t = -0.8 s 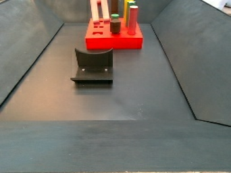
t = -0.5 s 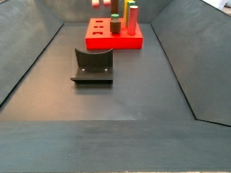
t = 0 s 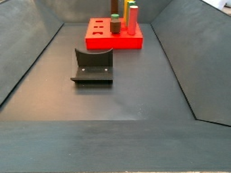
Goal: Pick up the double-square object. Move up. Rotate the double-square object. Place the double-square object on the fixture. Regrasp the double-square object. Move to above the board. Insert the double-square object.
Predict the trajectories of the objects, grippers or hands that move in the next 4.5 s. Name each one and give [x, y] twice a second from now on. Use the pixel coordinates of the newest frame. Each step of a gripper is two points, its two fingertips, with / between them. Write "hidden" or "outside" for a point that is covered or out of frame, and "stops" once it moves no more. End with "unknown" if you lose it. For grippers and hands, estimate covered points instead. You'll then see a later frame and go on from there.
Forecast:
red two-pronged double-square object: hidden hidden hidden hidden hidden hidden [101, 5] [101, 7] [100, 11] [99, 14]
gripper: outside outside outside outside outside outside outside [92, 5]/[101, 5] [90, 10]/[99, 10] [94, 12]/[102, 12]

